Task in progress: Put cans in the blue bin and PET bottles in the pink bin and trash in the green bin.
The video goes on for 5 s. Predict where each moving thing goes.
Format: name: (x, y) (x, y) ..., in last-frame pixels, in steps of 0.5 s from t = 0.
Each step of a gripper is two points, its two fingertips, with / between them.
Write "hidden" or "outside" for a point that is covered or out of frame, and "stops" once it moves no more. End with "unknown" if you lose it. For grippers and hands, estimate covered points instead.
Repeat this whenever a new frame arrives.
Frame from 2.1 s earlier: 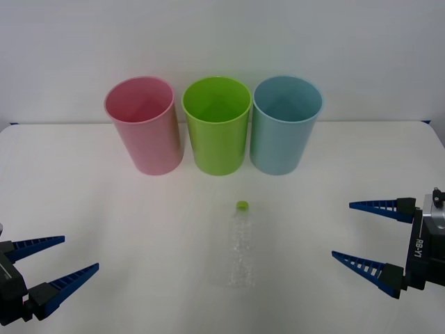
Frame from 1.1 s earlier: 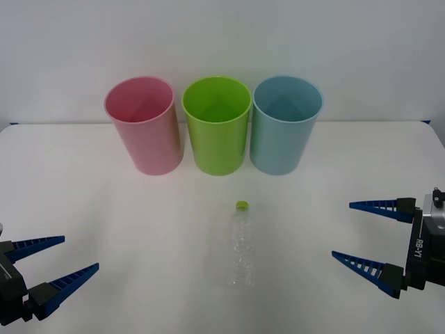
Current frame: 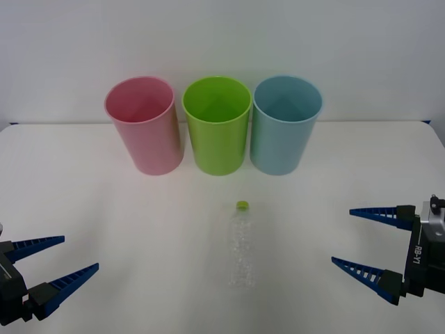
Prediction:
robot's right gripper: (336, 258)/(351, 214) (332, 260)/(350, 218) (314, 259)/(339, 224) (313, 253)/(343, 229) (283, 250)/(316, 230) (262, 249)/(299, 231) (247, 252)/(283, 234) (233, 249)/(270, 233) (228, 254)/(264, 238) (226, 256)/(261, 240) (221, 259)/(255, 243)

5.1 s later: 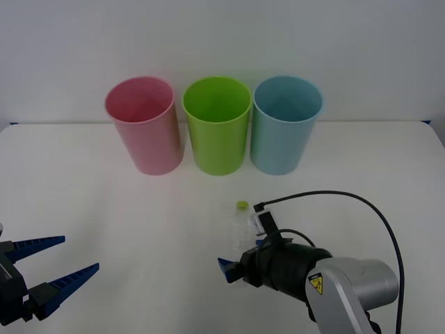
clear PET bottle with green cap: (241, 247) (239, 247) (238, 246) (235, 241) (235, 229) (244, 208) (256, 183) (226, 131) (196, 79) (152, 39) (116, 9)
robot's right gripper: (220, 259)/(255, 243) (218, 259)/(250, 244) (232, 253)/(237, 251) (233, 254)/(237, 251) (229, 236)/(233, 234) (238, 217)/(241, 215) (252, 198)/(255, 195) (234, 158)/(235, 155) (180, 95)/(183, 92) (128, 37)/(133, 36) (103, 14)/(109, 14)

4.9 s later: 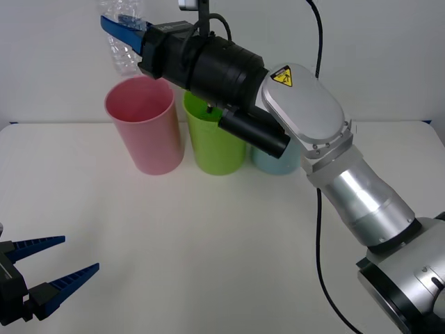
clear PET bottle with green cap: (120, 10) (107, 7) (108, 34) (120, 50) (127, 58) (129, 65) (145, 116) (149, 134) (147, 137) stops
robot's right gripper: (106, 17)/(111, 16) (93, 15)/(99, 14) (104, 45)/(109, 43) (122, 64)/(127, 62) (124, 71)/(129, 70) (118, 74)/(136, 67) (113, 77)/(142, 65) (113, 76)/(142, 65) (101, 57)/(133, 47) (170, 88)/(195, 72) (254, 168)/(269, 144)

